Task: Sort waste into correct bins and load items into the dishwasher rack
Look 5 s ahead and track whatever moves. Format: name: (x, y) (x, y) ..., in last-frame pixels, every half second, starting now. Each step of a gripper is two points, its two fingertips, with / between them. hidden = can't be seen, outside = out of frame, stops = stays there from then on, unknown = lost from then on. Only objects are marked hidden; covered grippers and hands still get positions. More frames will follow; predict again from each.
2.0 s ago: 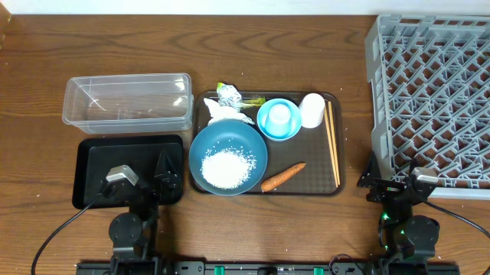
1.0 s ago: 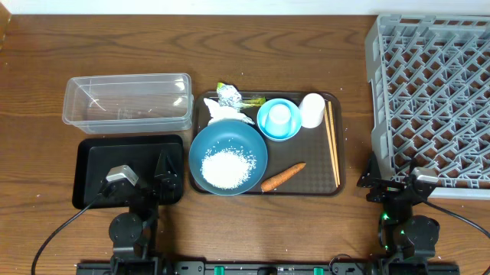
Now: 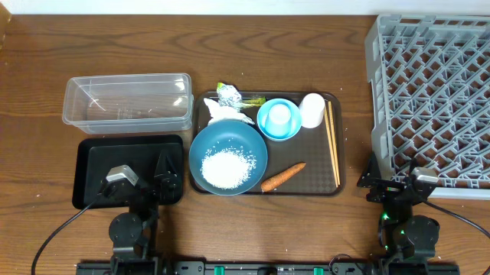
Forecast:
robot's left gripper: (131, 162)/(164, 152) (131, 162)/(164, 152) (131, 162)/(164, 152) (131, 162)/(164, 152) (131, 162)/(164, 152) (131, 162)/(164, 152) (132, 162)/(163, 151) (148, 167)/(180, 160) (137, 156)/(175, 143) (166, 104)/(208, 98) (185, 101)/(218, 91)

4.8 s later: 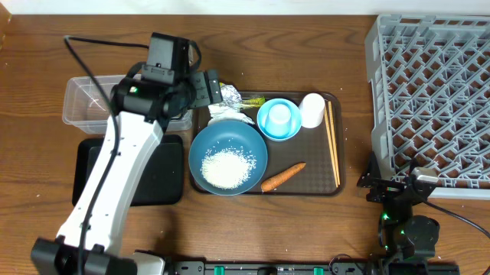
robot's left gripper: (179, 93)/(215, 86) (195, 116)/(228, 109) (220, 158)/(247, 161) (238, 172)/(268, 181) (245, 166)/(275, 173) (250, 163)/(277, 168) (265, 162)/(266, 162) (257, 158)/(279, 161) (254, 159)/(275, 162) (254, 163)/(271, 166) (256, 165)/(267, 167)

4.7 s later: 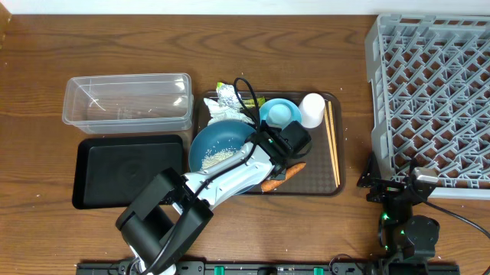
large dark blue plate: (228, 157) (228, 157) (228, 157) (228, 157) (228, 157) (227, 157) (224, 157) (219, 157) (211, 155) (196, 147) (154, 143)
white rice: (227, 169) (227, 169) (227, 169) (227, 169) (227, 169) (225, 168) (223, 168) (219, 169) (211, 167) (196, 159) hidden
robot's left gripper: (254, 165)/(269, 167) (256, 165)/(267, 167) (260, 163)/(266, 164) (258, 161)/(270, 163) (258, 160)/(268, 162) (257, 162)/(267, 164) (259, 163)/(260, 163) (254, 165)/(254, 165) (251, 163)/(252, 163) (235, 148)/(236, 148) (192, 133)/(193, 133)

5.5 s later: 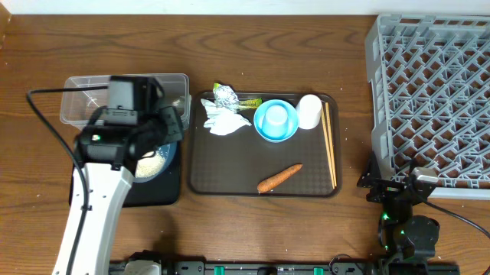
large dark blue plate: (138, 140) (133, 137) (130, 136) (135, 140) (137, 141) (132, 138) (123, 139) (124, 140) (129, 143) (168, 146) (195, 150)
white rice: (143, 160) (136, 159) (131, 159) (129, 169) (130, 176) (134, 174) stops
robot's left gripper: (173, 124)/(174, 123) (160, 120)/(161, 119) (148, 117)/(148, 117) (141, 121)/(141, 121) (136, 124)/(136, 123) (124, 123)/(124, 123) (115, 125)/(115, 125) (115, 126)/(115, 125) (127, 126)/(127, 125) (194, 138)/(195, 138) (231, 157)/(232, 157)

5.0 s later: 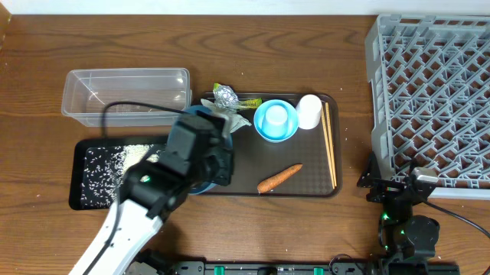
large dark blue plate: (195, 150) (219, 156) stops
robot's left gripper: (231, 157)/(232, 157) (248, 166)/(249, 167) (250, 166)/(260, 171) (231, 148)/(251, 152) (152, 163)/(177, 156) (161, 169)/(188, 162) (166, 175)/(194, 172) (176, 174)/(203, 171) (180, 167)/(206, 163) (159, 156)/(185, 147) (148, 171)/(174, 160)
robot's right gripper: (372, 153)/(411, 159) (372, 153)/(411, 159) (372, 153)/(411, 159) (372, 153)/(411, 159) (372, 153)/(411, 159) (372, 153)/(411, 159) (367, 154)/(405, 158) (339, 167)/(366, 164) (343, 145)/(373, 149) (314, 152)/(335, 152) (264, 150)/(287, 148)

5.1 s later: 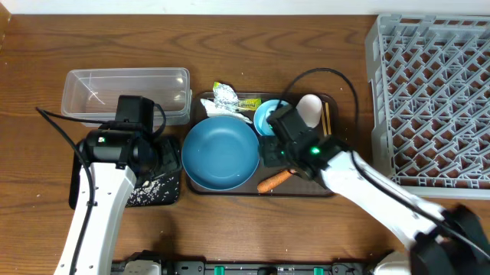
large dark blue plate: (220, 153) (218, 154) (216, 160) (216, 150) (288, 95) (451, 65) (487, 55) hidden hidden hidden hidden
robot's right gripper: (259, 148)/(282, 147) (244, 158)/(257, 157) (250, 161)/(250, 161) (254, 143)/(254, 143) (346, 89)/(346, 89) outside outside outside outside outside outside

